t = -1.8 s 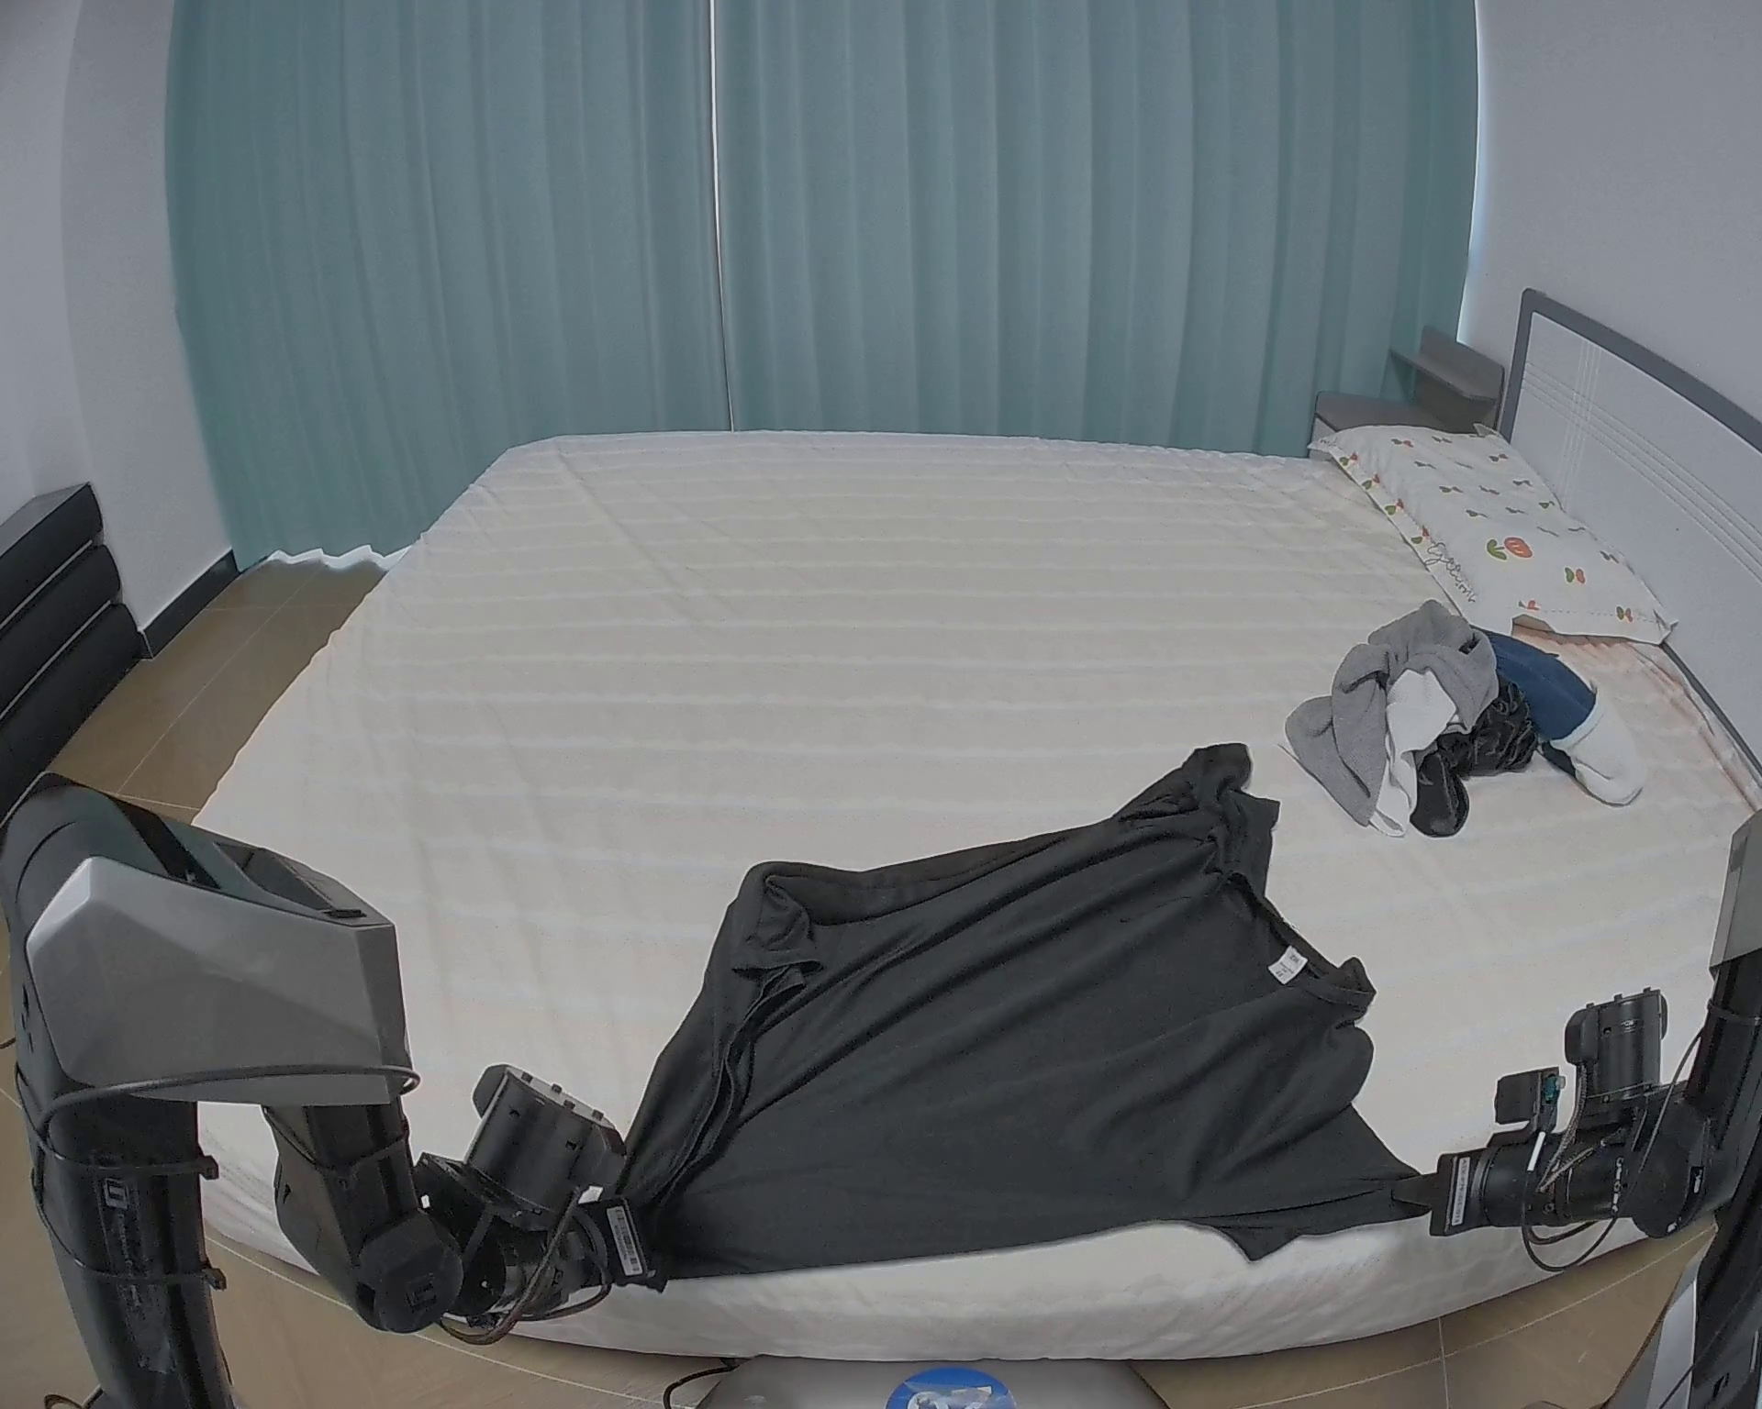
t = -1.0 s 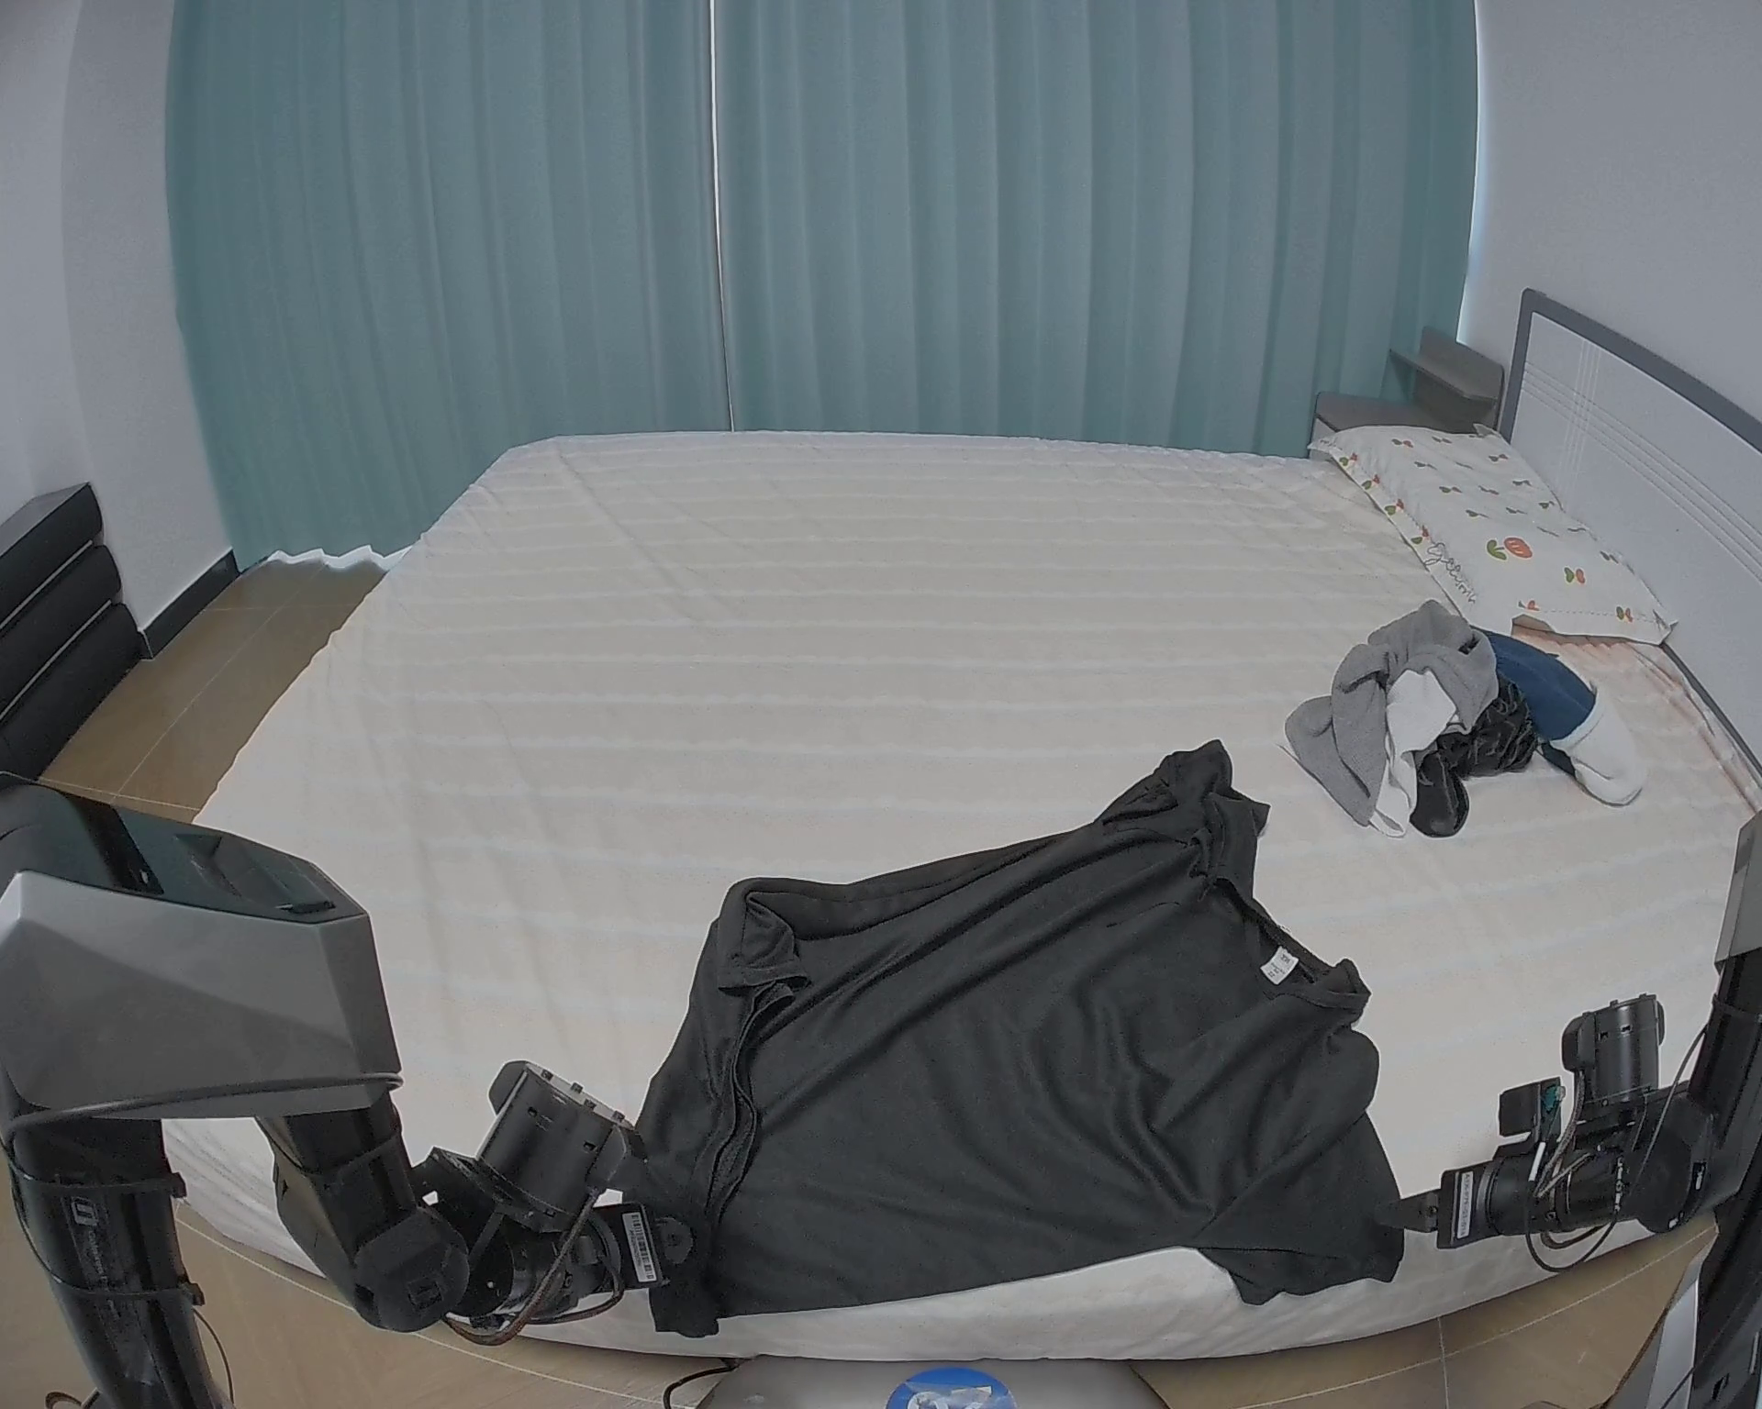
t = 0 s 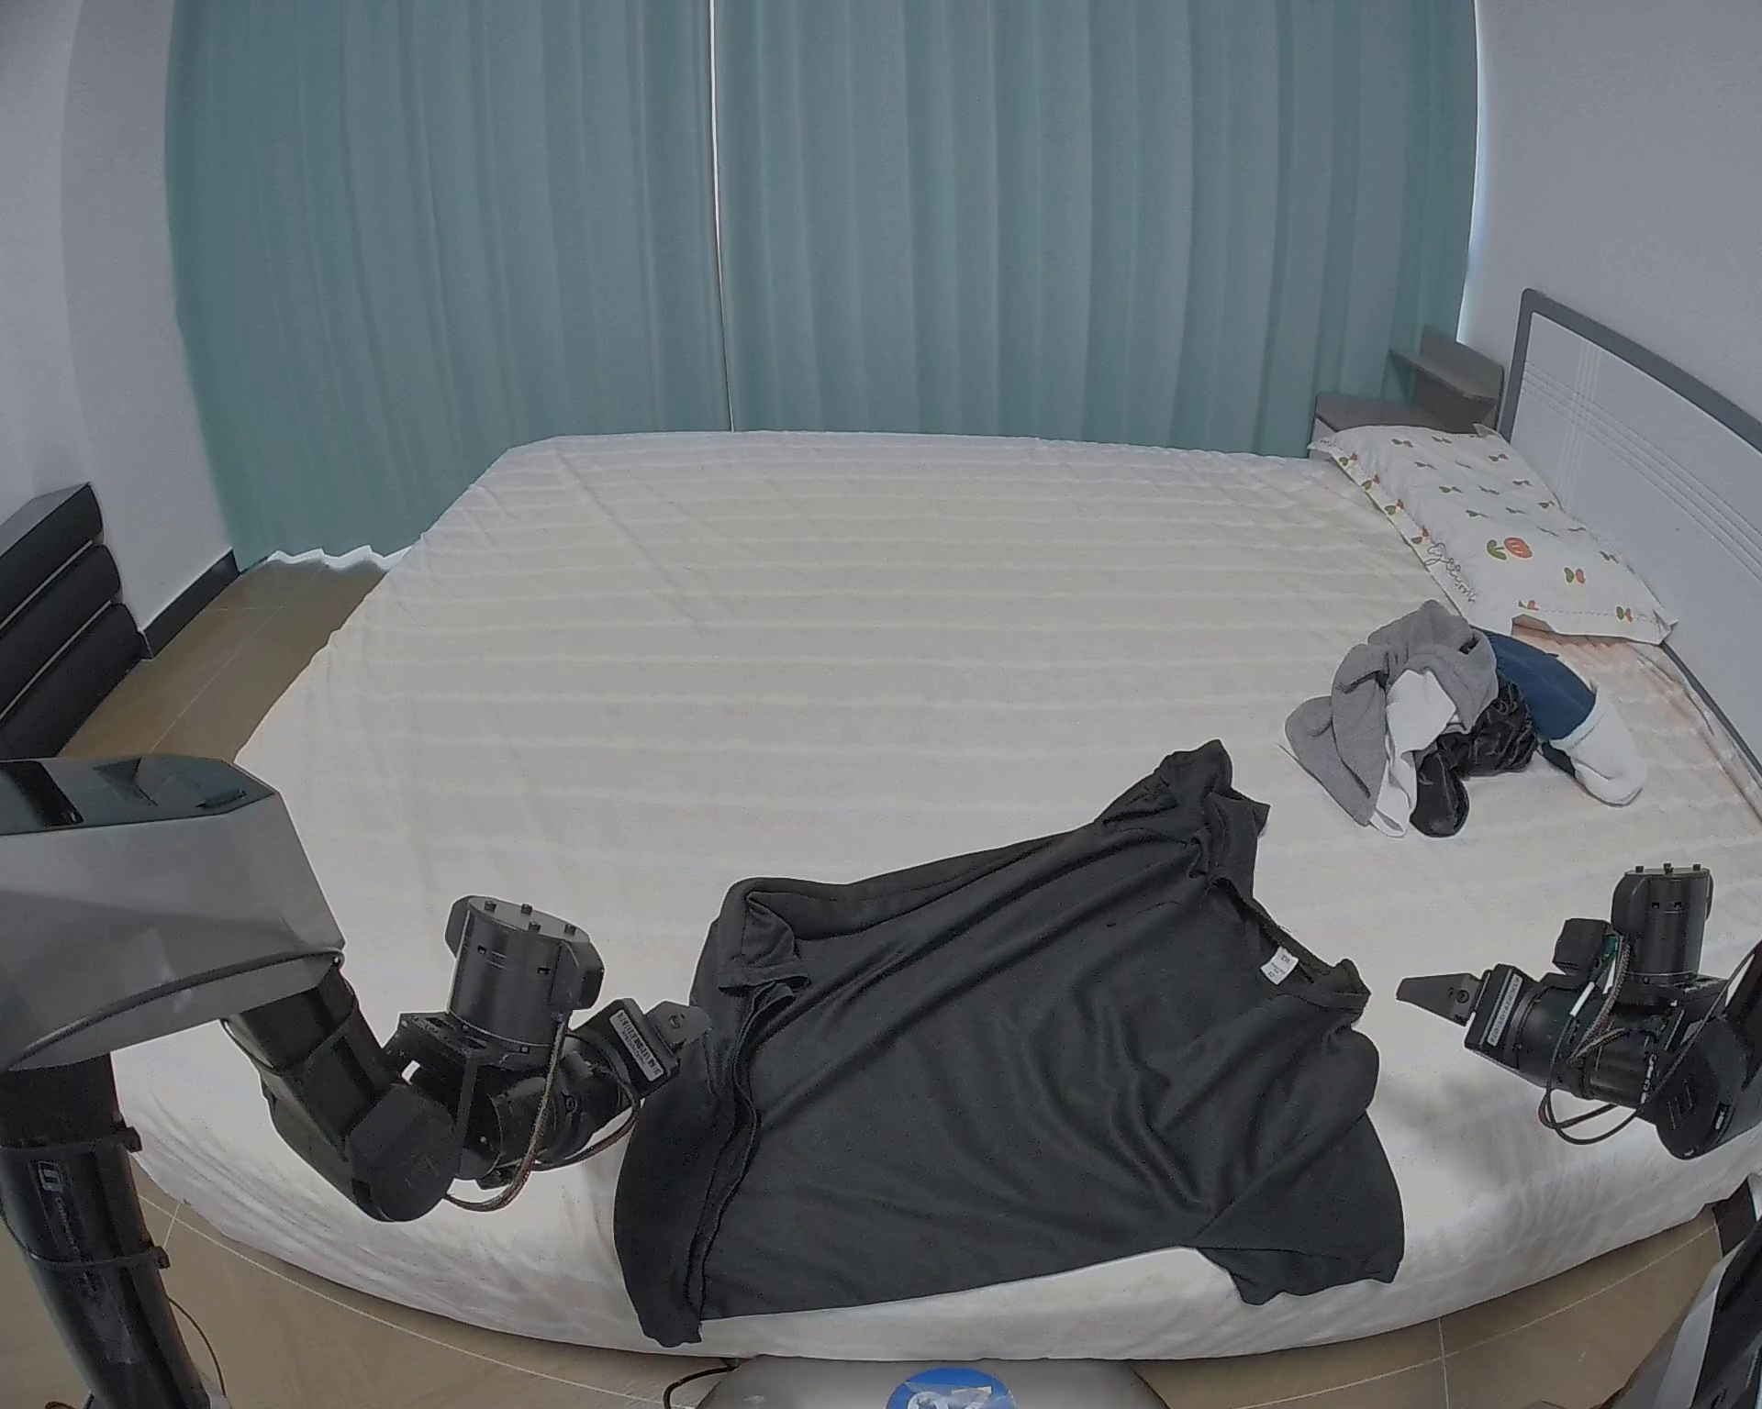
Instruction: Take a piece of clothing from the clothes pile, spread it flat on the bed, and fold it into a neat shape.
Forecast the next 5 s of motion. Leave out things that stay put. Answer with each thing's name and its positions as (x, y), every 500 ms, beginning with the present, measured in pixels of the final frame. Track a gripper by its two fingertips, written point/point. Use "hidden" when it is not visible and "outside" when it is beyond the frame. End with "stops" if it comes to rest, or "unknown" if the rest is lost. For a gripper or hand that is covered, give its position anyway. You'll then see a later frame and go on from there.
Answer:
black T-shirt: (1019, 1068) (1019, 1071) (1021, 1100) (1021, 1104) (1019, 1101) (1012, 1095) (1006, 1088) stops
robot's left gripper: (597, 1091)/(701, 1020) (603, 1094)/(704, 1019) (613, 1055)/(713, 977) (672, 981)/(774, 912) (710, 1013)/(814, 952) (729, 996)/(783, 965) (692, 882)/(697, 877) (642, 829)/(647, 825) (594, 879)/(665, 804) (576, 927)/(652, 852) (616, 1041)/(734, 1005)
robot's right gripper: (1409, 976)/(1483, 1019) (1403, 987)/(1478, 1029) (1394, 998)/(1469, 1038) (1387, 1007)/(1464, 1046) (1383, 1019)/(1461, 1055) (1376, 1027)/(1455, 1061) (1371, 1031)/(1451, 1066) (1356, 1046)/(1438, 1078) (1351, 1054)/(1434, 1085) (1350, 1058)/(1432, 1089) (1346, 1072)/(1430, 1098)

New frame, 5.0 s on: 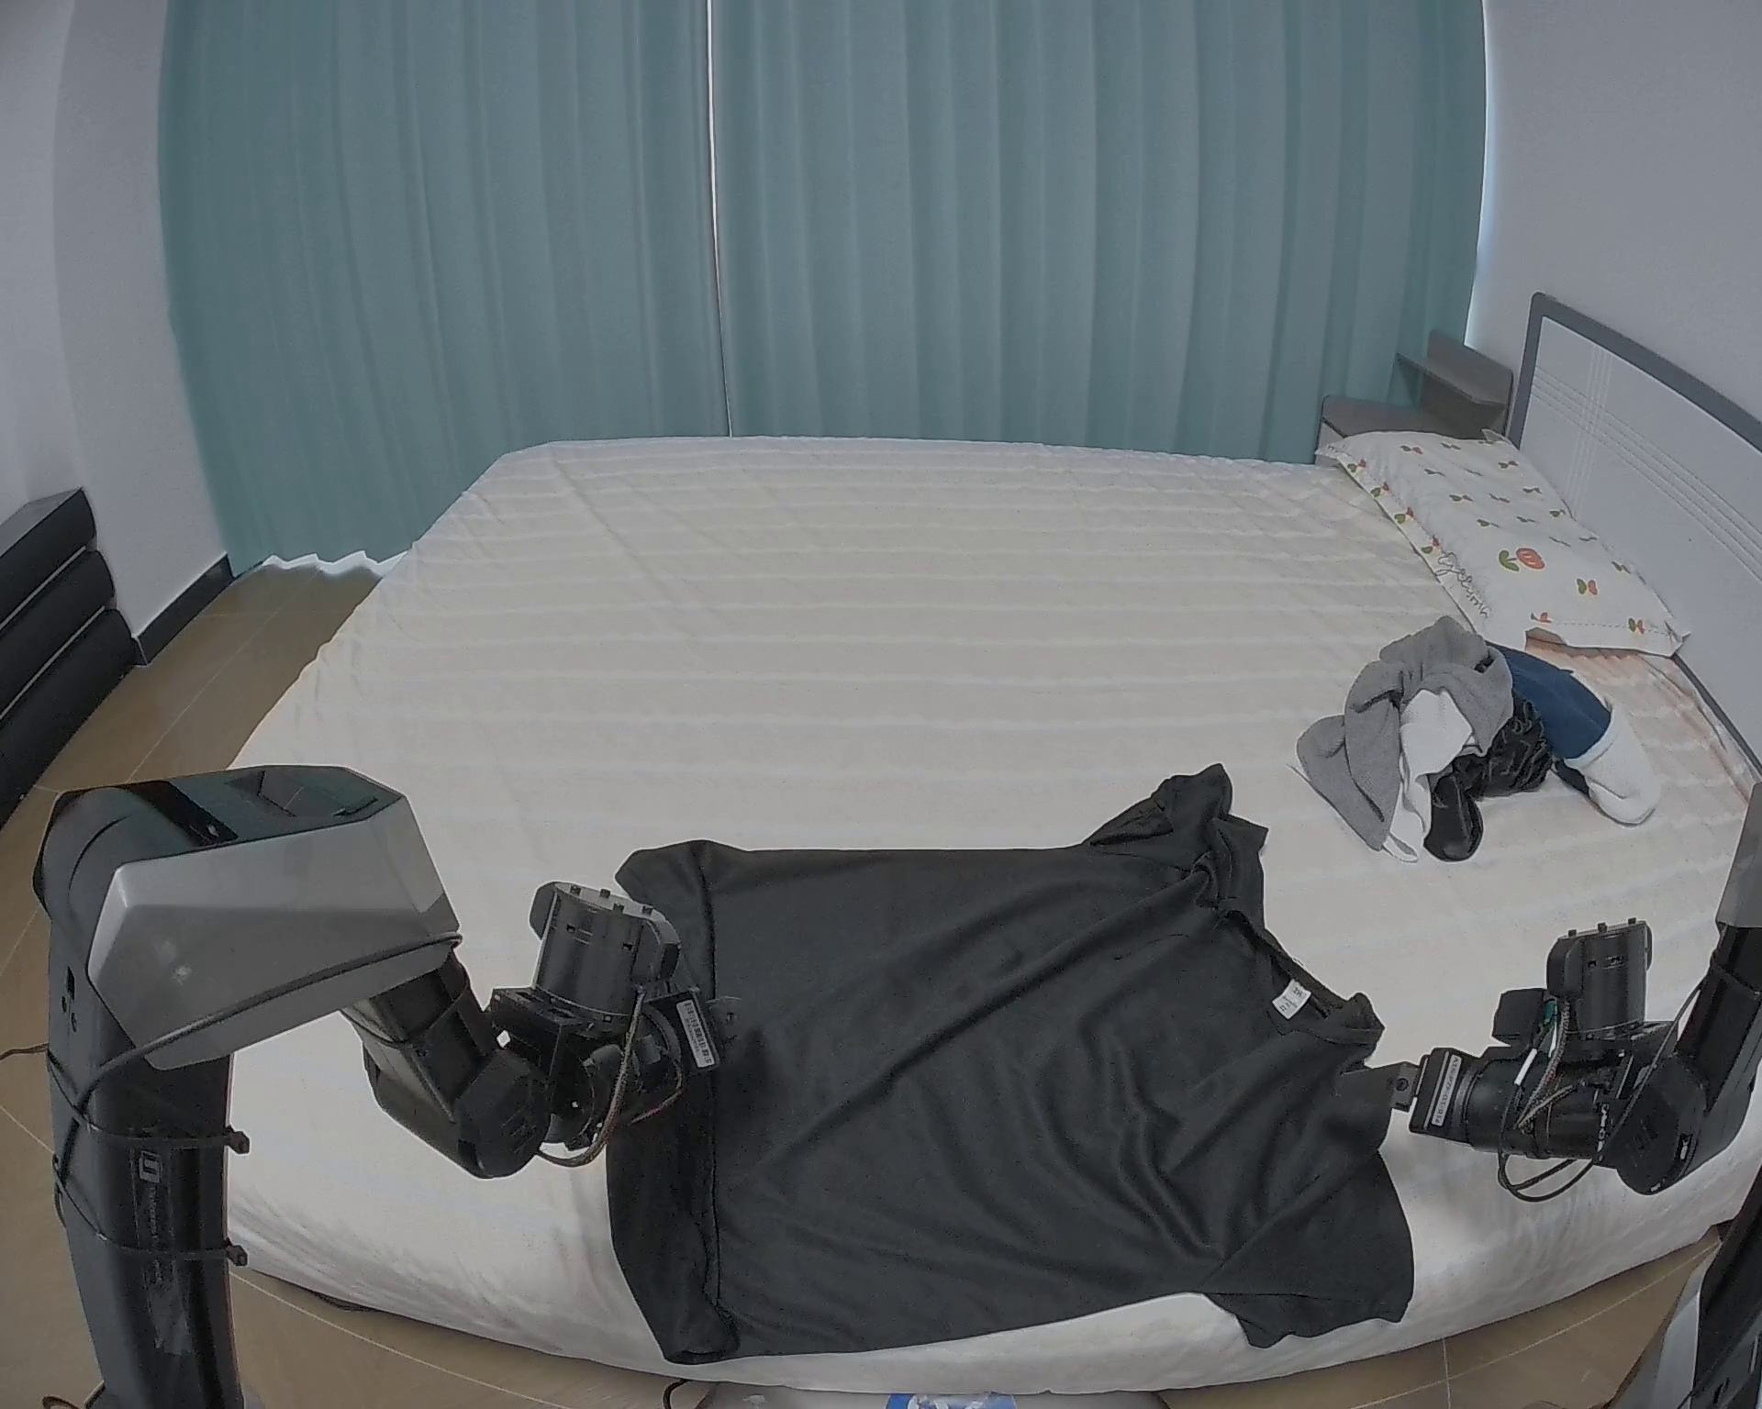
robot's left gripper: (616, 1041)/(734, 1005) (605, 1071)/(732, 1056) (573, 1080)/(700, 1079) (479, 1059)/(603, 1067) (411, 1042)/(532, 1056) (452, 1045)/(567, 1055) (512, 1084)/(634, 1108) (578, 1167)/(711, 1204) (540, 1223)/(671, 1278) (409, 1247)/(536, 1321) (478, 1137)/(615, 1156)

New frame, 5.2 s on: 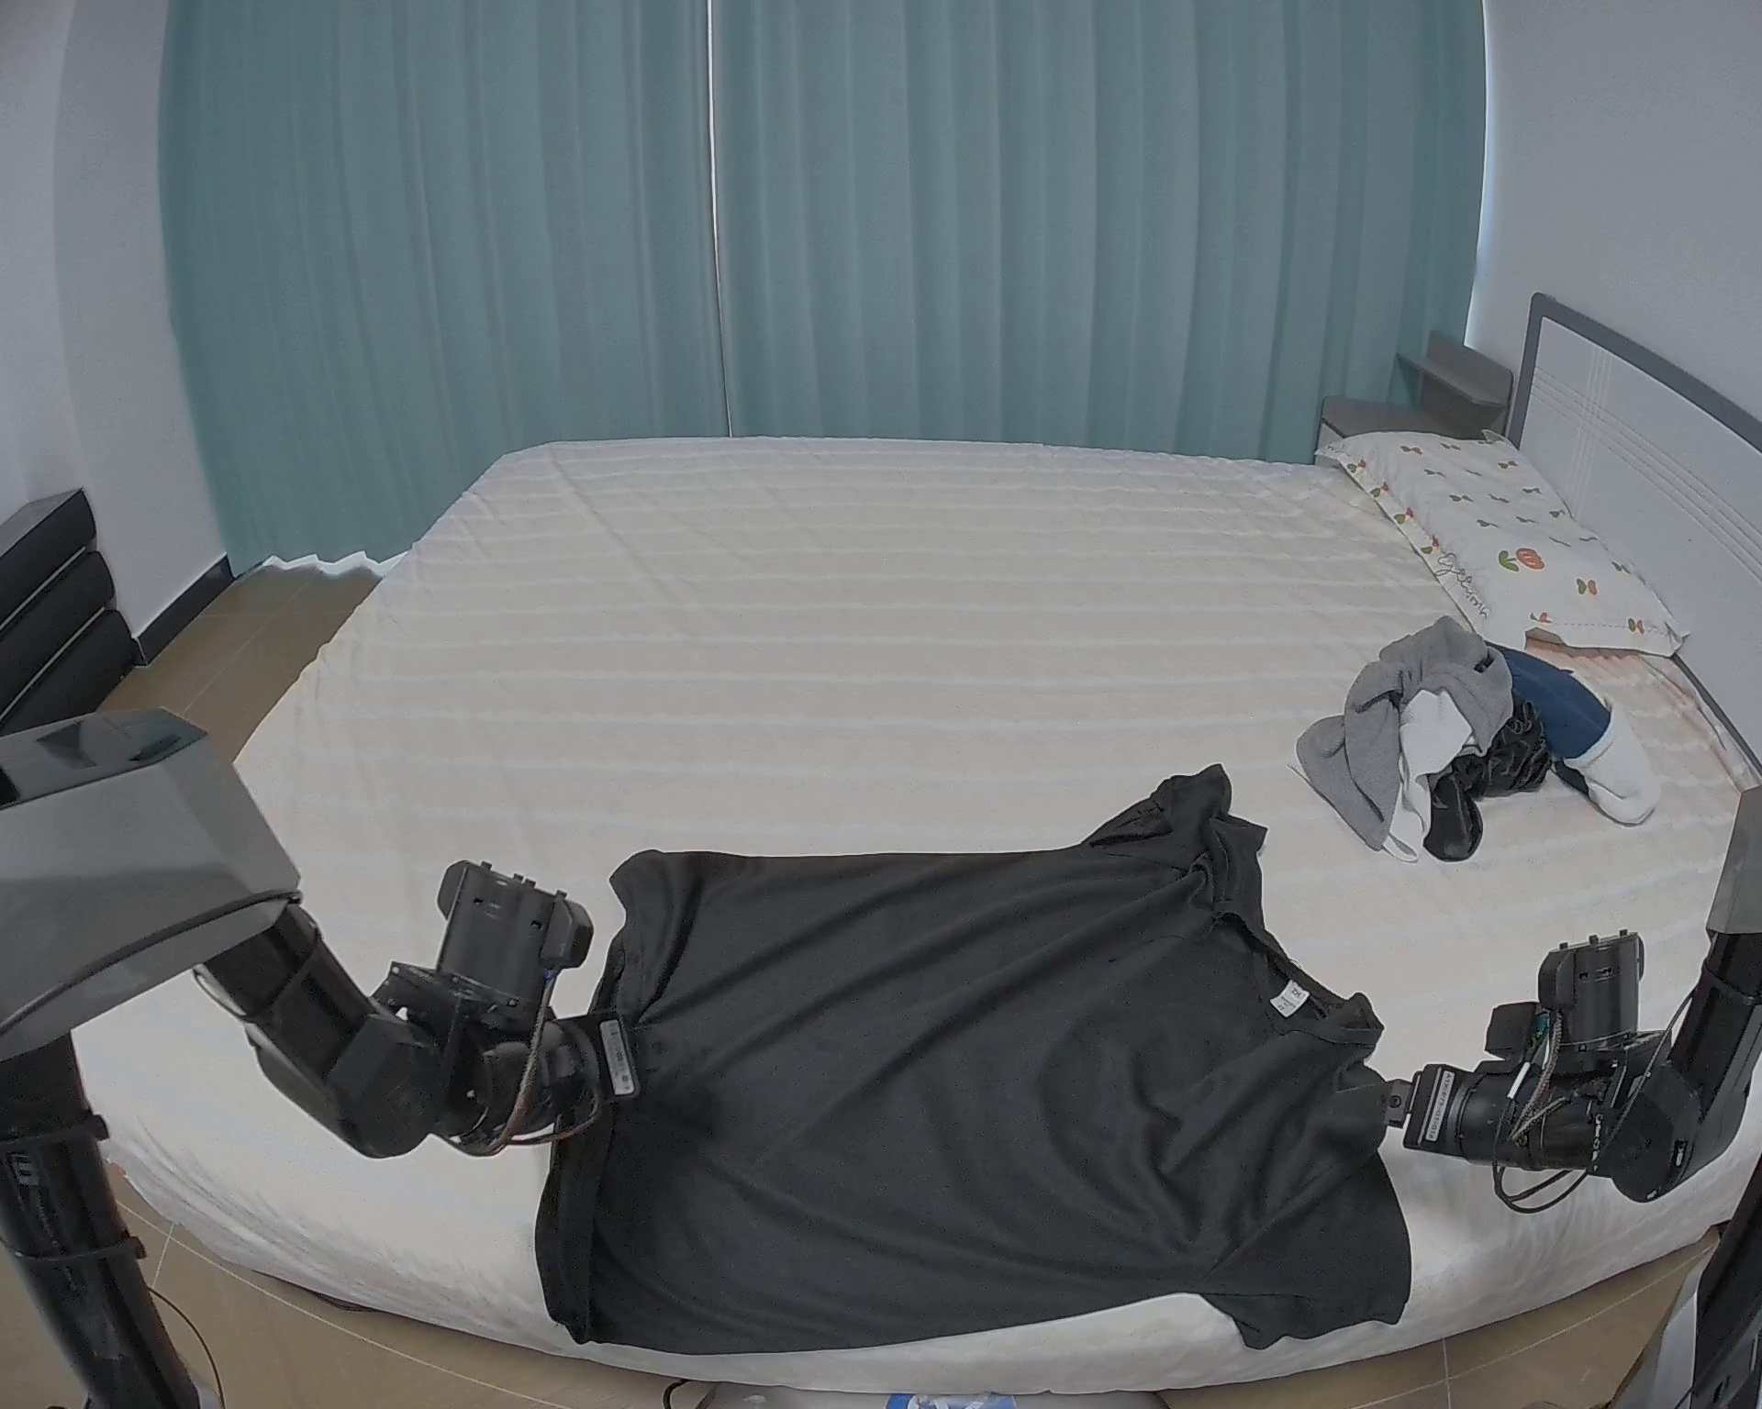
robot's left gripper: (535, 1067)/(665, 1048) (555, 1025)/(665, 985) (487, 1002)/(586, 957) (465, 956)/(551, 897) (524, 891)/(597, 814) (588, 885)/(660, 809) (607, 883)/(660, 828) (619, 813)/(623, 808) (610, 826)/(628, 807) (560, 871)/(624, 795) (514, 974)/(613, 936)

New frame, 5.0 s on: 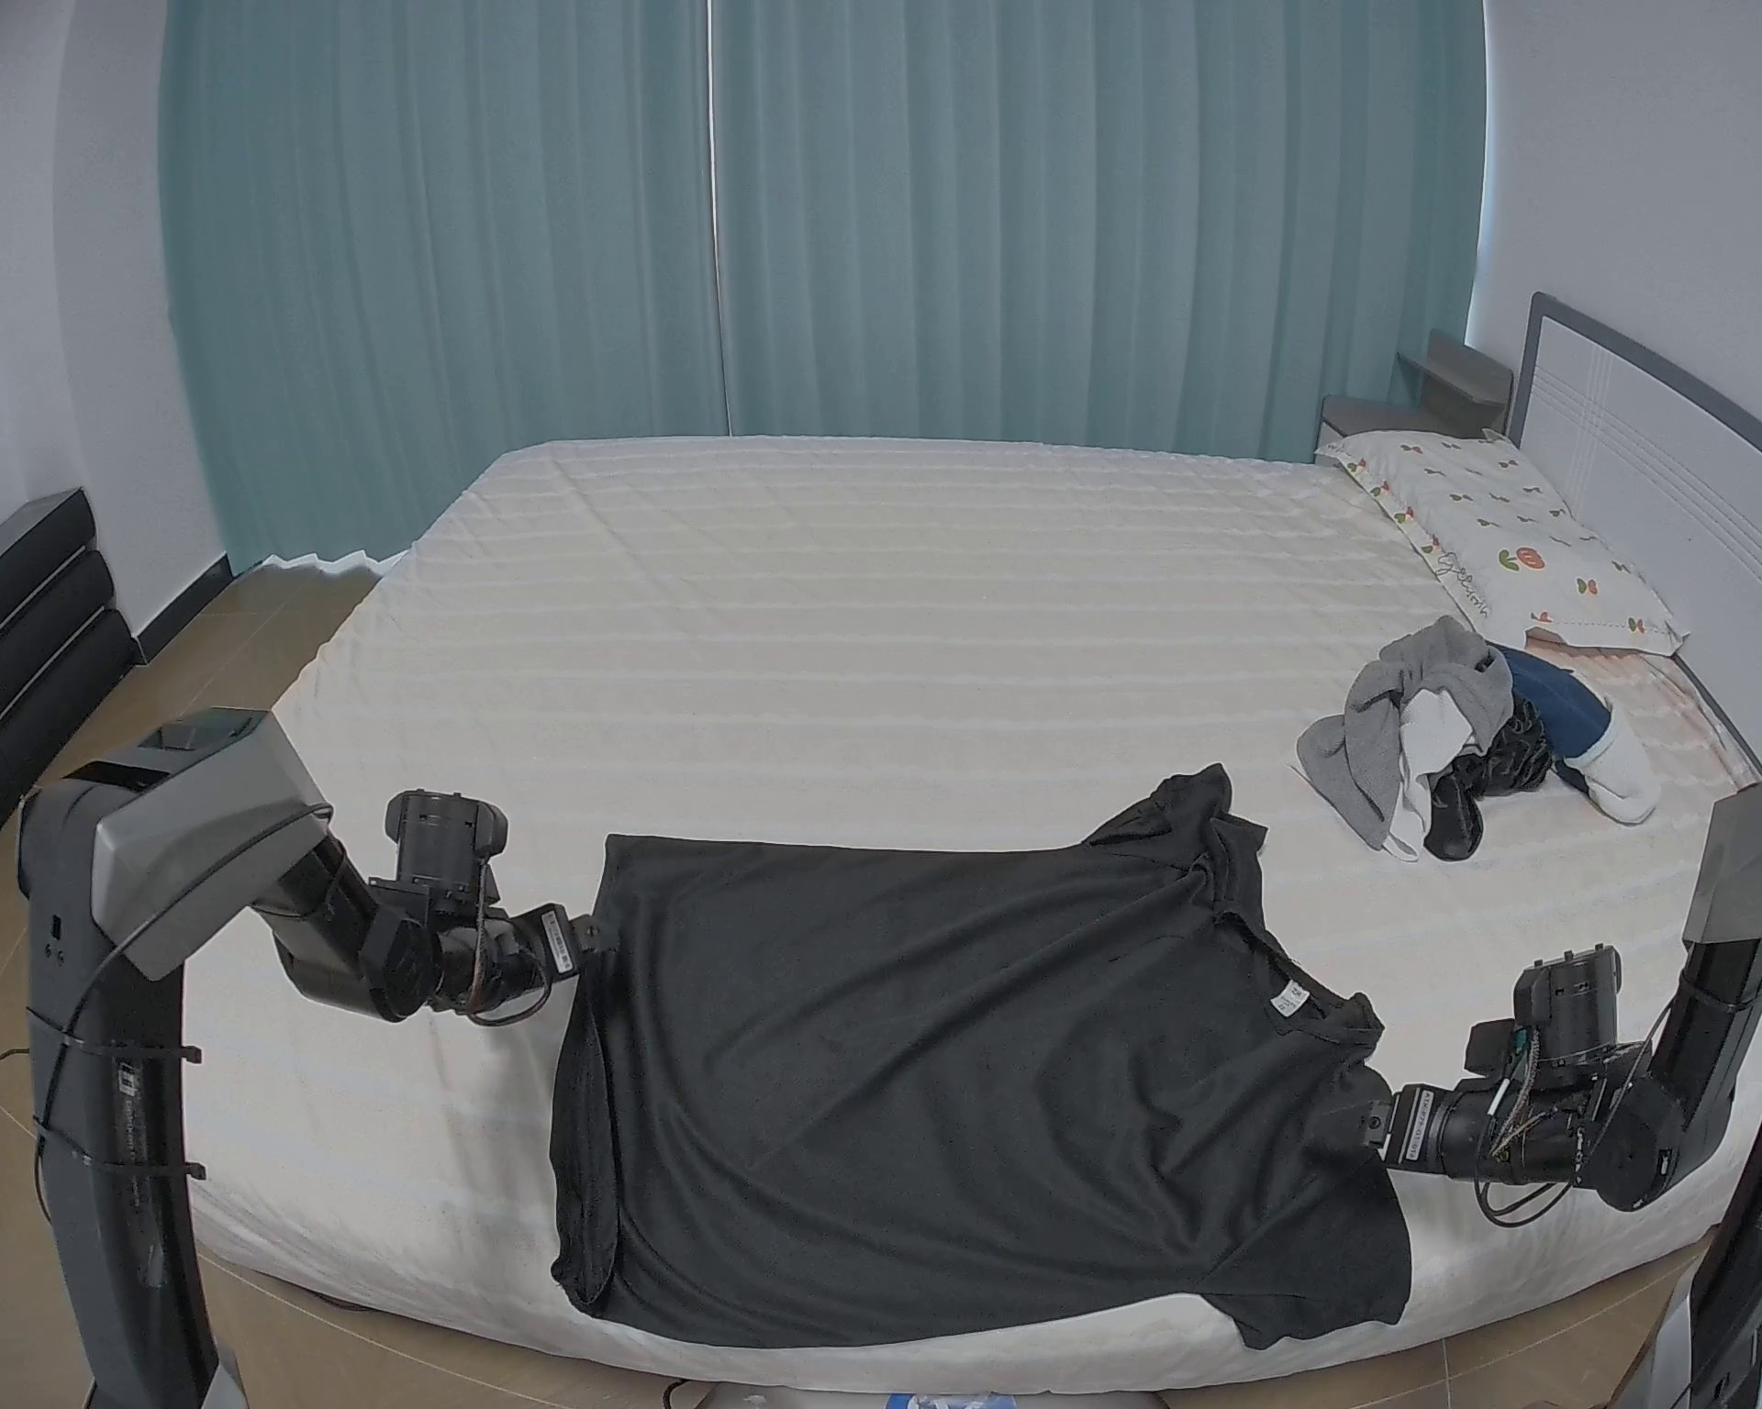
robot's left gripper: (514, 974)/(613, 936) (519, 1039)/(634, 1041) (487, 1085)/(604, 1114) (398, 1102)/(509, 1153) (417, 1084)/(524, 1123) (484, 1035)/(586, 1015) (525, 1007)/(622, 965) (528, 1016)/(625, 975) (529, 1022)/(626, 983) (529, 1023)/(627, 984) (540, 1007)/(634, 965)
robot's right gripper: (1321, 1112)/(1410, 1131) (1321, 1114)/(1411, 1133) (1322, 1116)/(1411, 1134) (1322, 1114)/(1412, 1133) (1323, 1113)/(1413, 1132) (1331, 1102)/(1419, 1122) (1347, 1198)/(1402, 1194) (1396, 1253)/(1401, 1252) (1416, 1306)/(1421, 1303) (1380, 1332)/(1459, 1288) (1336, 1124)/(1429, 1149)

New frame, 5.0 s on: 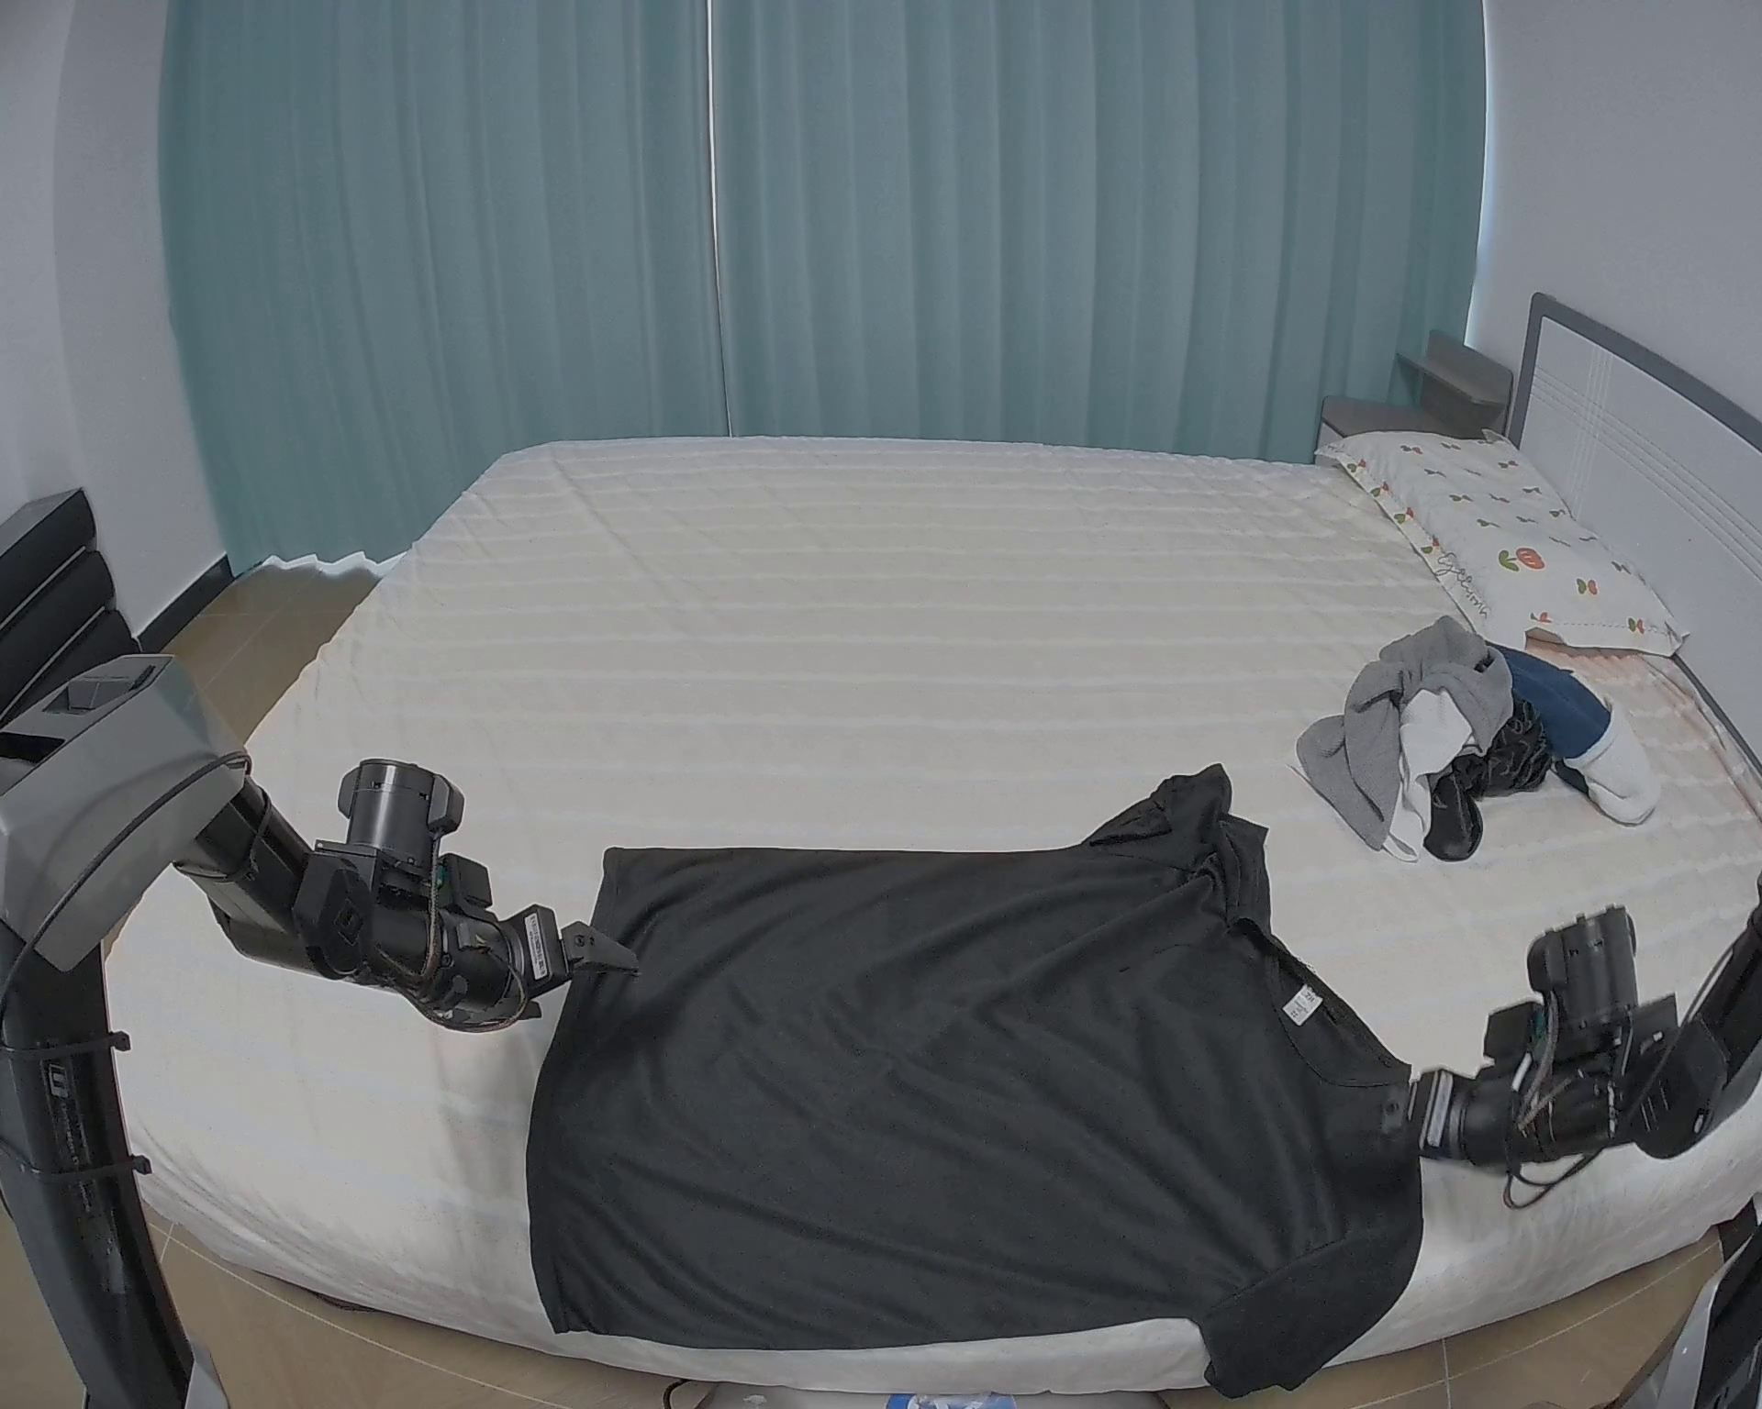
robot's left gripper: (540, 1007)/(634, 965) (585, 994)/(666, 925) (607, 999)/(684, 929) stops
robot's right gripper: (1336, 1124)/(1429, 1149) (1242, 844)/(1338, 895) (1210, 840)/(1290, 889) (1279, 852)/(1283, 855) (1273, 870)/(1340, 915) (1265, 851)/(1345, 908) (1315, 862)/(1394, 915) (1369, 846)/(1447, 896) (1337, 816)/(1410, 872) (1249, 813)/(1330, 858) (1251, 821)/(1324, 860)

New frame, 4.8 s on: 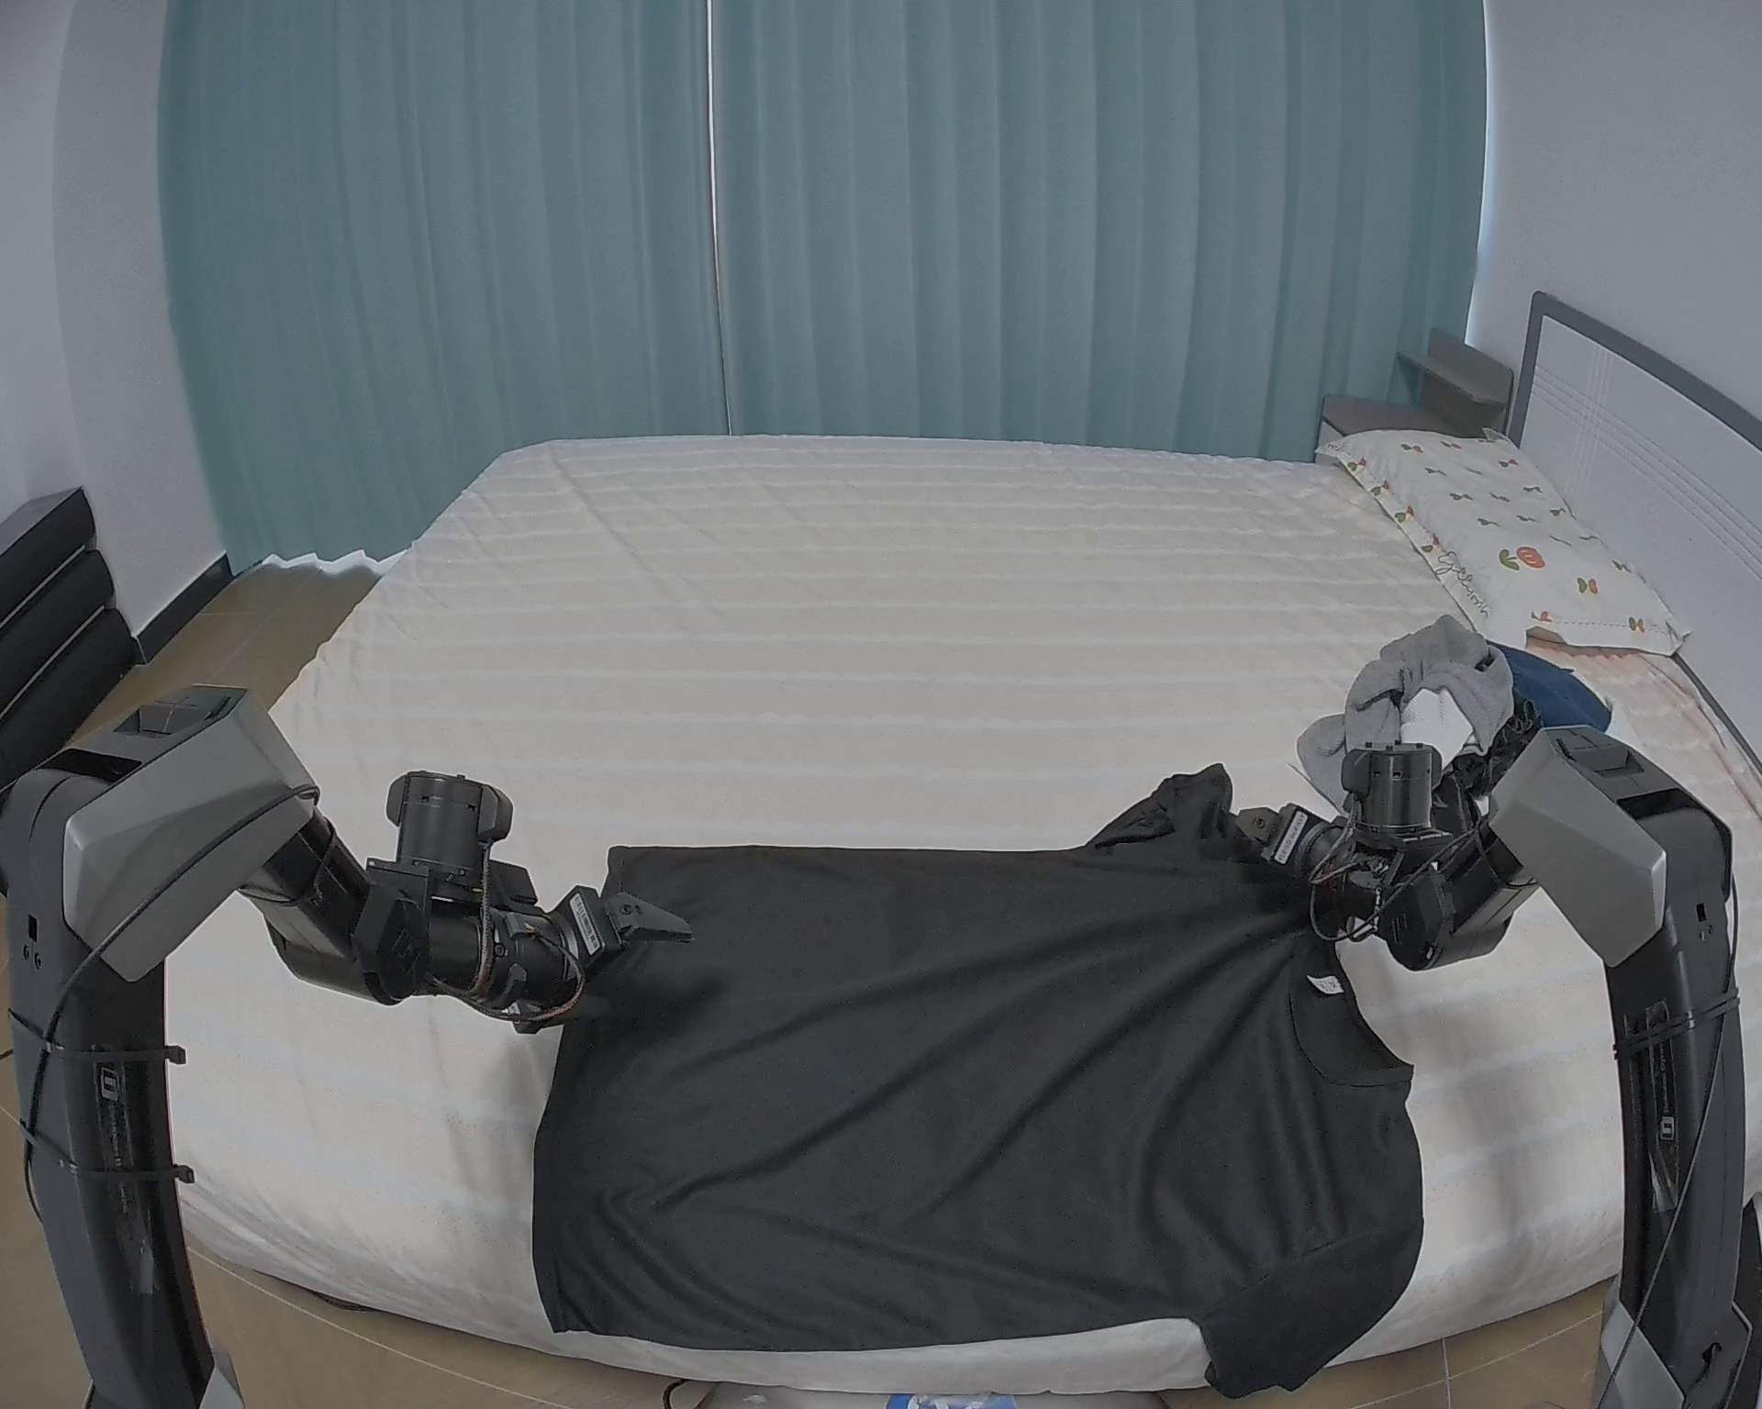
robot's left gripper: (610, 1001)/(687, 931) (609, 997)/(687, 928) (594, 919)/(663, 836) (587, 864)/(655, 788) (602, 888)/(671, 817) (619, 836)/(623, 832) (598, 814)/(601, 809) (599, 819)/(603, 814) (601, 828)/(605, 824) stops
robot's right gripper: (1251, 807)/(1330, 851) (1292, 806)/(1297, 809) (1299, 801)/(1307, 807) (1255, 793)/(1328, 843) (1258, 797)/(1330, 848) (1260, 795)/(1332, 846) (1262, 783)/(1333, 834) (1243, 809)/(1313, 859) (1237, 797)/(1306, 848) (1242, 807)/(1310, 858) (1251, 830)/(1300, 859)

